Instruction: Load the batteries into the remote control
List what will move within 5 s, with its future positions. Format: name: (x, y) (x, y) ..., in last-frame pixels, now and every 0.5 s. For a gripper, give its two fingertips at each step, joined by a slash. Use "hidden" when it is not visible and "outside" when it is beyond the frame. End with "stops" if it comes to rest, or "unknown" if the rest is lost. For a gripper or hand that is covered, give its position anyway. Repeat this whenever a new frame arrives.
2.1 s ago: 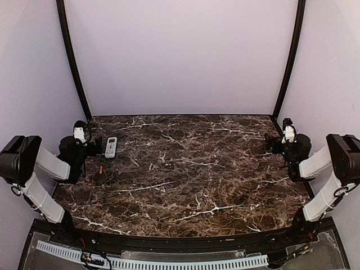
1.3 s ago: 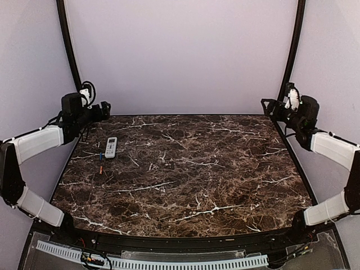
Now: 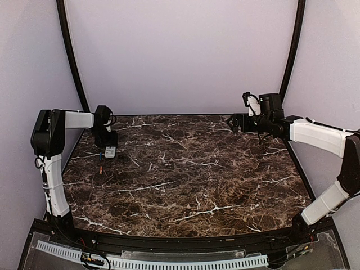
white remote control: (111, 147) (124, 138) (157, 111) (171, 114) (173, 114) (175, 121) (179, 131) (177, 131) (175, 129) (172, 122) (171, 122)
robot's left gripper: (107, 146)/(118, 145) (119, 142)/(127, 141) (161, 98)/(164, 106) (175, 103)/(176, 115) (177, 102)/(177, 114) (156, 99)/(160, 120) (165, 128)/(173, 140) (166, 132)/(175, 137) (169, 131)/(172, 133) (165, 118)/(172, 120) (165, 116)/(168, 117)
robot's right gripper: (227, 122)/(245, 121) (227, 121)/(244, 119) (187, 128)/(189, 107) (169, 143)/(165, 119) (162, 134)/(160, 122) (175, 129)/(179, 114) (182, 145)/(185, 129) (179, 145)/(182, 129) (180, 142)/(183, 127) (173, 135)/(178, 121) (172, 135)/(178, 120)

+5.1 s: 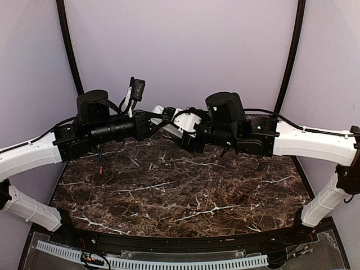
white remote control: (170, 123) (167, 120) (164, 116) (163, 112) (164, 109) (166, 109) (175, 112) (179, 125) (179, 128) (180, 130) (183, 135)
white battery cover: hidden hidden (174, 120) (173, 115) (174, 112) (176, 112) (183, 113) (187, 125) (186, 128) (188, 131) (191, 135)
robot's left gripper: (165, 118)/(168, 118) (159, 115)/(160, 116) (157, 112)/(158, 113) (151, 104)/(152, 105) (155, 105)/(155, 106) (155, 105)/(157, 110) (133, 94)/(149, 118) (160, 120)/(168, 156) (158, 116)/(168, 151) (169, 119)/(175, 145) (173, 136)/(176, 154)
robot's right gripper: (171, 139)/(179, 118) (172, 144)/(185, 112) (183, 136)/(191, 107) (186, 113)/(185, 98) (173, 115)/(172, 110) (173, 115)/(172, 112) (183, 108)/(184, 106) (184, 126)/(186, 125) (185, 130)/(185, 128) (187, 132)/(187, 129) (192, 140)/(191, 136)

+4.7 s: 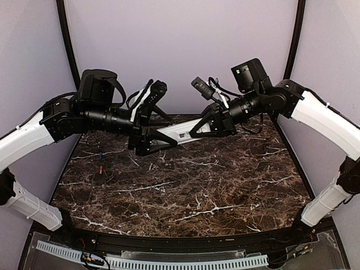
white remote control: (182, 133) (184, 136) (184, 138) (183, 138) (181, 131) (176, 123) (174, 120) (174, 120) (172, 120) (167, 123) (163, 130)
white battery cover: (191, 133) (192, 137) (192, 138) (192, 138) (189, 129) (182, 118) (179, 115) (180, 117) (184, 125) (187, 164) (183, 199)
robot's left gripper: (173, 122)/(176, 144) (174, 141)/(176, 153) (178, 144)/(179, 150) (180, 146)/(180, 151) (177, 141)/(179, 144) (173, 132)/(176, 134) (173, 130)/(176, 131) (173, 130)/(176, 131) (172, 129)/(175, 130) (170, 132)/(174, 133) (161, 135)/(165, 136)
robot's right gripper: (190, 134)/(190, 131) (193, 141)/(192, 136) (191, 140)/(190, 135) (192, 140)/(192, 135) (201, 133)/(205, 106) (186, 139)/(192, 109) (175, 139)/(184, 108) (175, 135)/(185, 104) (172, 134)/(182, 105) (173, 136)/(181, 112) (179, 143)/(185, 122)

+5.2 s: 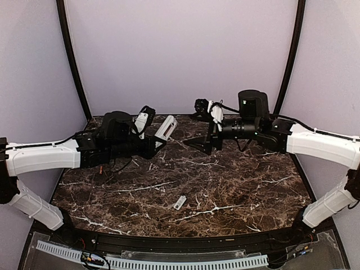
white remote control: (163, 133) (174, 153) (173, 158) (175, 159) (179, 167) (184, 177) stops
robot's left gripper: (162, 142)/(166, 143) (170, 158)/(173, 160) (170, 164)/(173, 166) (169, 160)/(178, 166) (144, 132)/(160, 137) (131, 134)/(148, 137) (128, 133)/(145, 136) (120, 133)/(139, 135) (103, 147)/(119, 140) (91, 154)/(100, 148) (95, 159)/(104, 153)
robot's right gripper: (185, 142)/(190, 118) (176, 170)/(168, 141) (176, 160)/(171, 148) (178, 161)/(173, 148) (184, 175)/(182, 162) (186, 183)/(185, 172) (187, 186)/(186, 171) (184, 169)/(184, 151) (187, 126)/(197, 115) (183, 132)/(192, 121) (185, 135)/(193, 123)

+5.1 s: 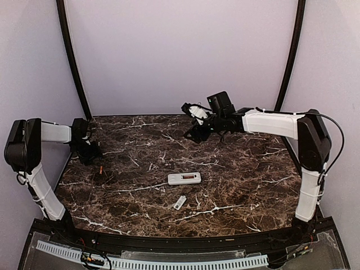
blue battery: hidden hidden hidden hidden (119, 113) (138, 95) (155, 82) (156, 84) (157, 86) (158, 89) (160, 90)
robot's left gripper: (94, 163)/(103, 157) (95, 159)/(102, 155) (97, 157)/(101, 155) (99, 157)/(100, 157) (114, 131)/(115, 130) (144, 84)/(144, 84) (155, 81)/(156, 82) (157, 84)/(158, 85) (158, 88)/(158, 89) (157, 90)/(160, 93) (158, 91)/(164, 96)
robot's right gripper: (185, 136)/(193, 125) (185, 140)/(193, 128) (186, 140)/(194, 129) (188, 140)/(196, 128) (185, 134)/(193, 124) (159, 98)/(165, 89) (154, 92)/(158, 87) (154, 92)/(156, 89) (154, 95)/(156, 93) (155, 96)/(156, 95) (158, 97)/(159, 96)

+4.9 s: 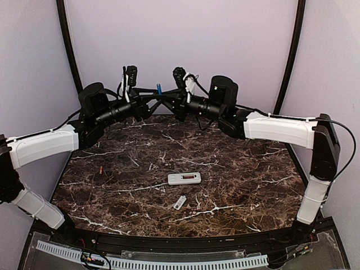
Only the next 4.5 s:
blue battery: (160, 91) hidden hidden (162, 86) (164, 80) (165, 80) (169, 81) (185, 94) (204, 111) (203, 116)
robot's left gripper: (158, 92)/(164, 97) (159, 90)/(165, 94) (162, 91)/(163, 92) (159, 76)/(160, 76) (164, 76)/(164, 76) (164, 75)/(164, 75) (164, 75)/(165, 76) (158, 97)/(168, 111) (168, 167)/(172, 182) (175, 171)/(177, 185)
robot's right gripper: (157, 98)/(158, 97) (160, 101)/(161, 99) (161, 102)/(161, 101) (173, 94)/(177, 85) (168, 83)/(170, 77) (165, 84)/(166, 82) (166, 84)/(166, 83) (199, 87)/(199, 86) (206, 114)/(207, 113) (205, 120)/(206, 119)

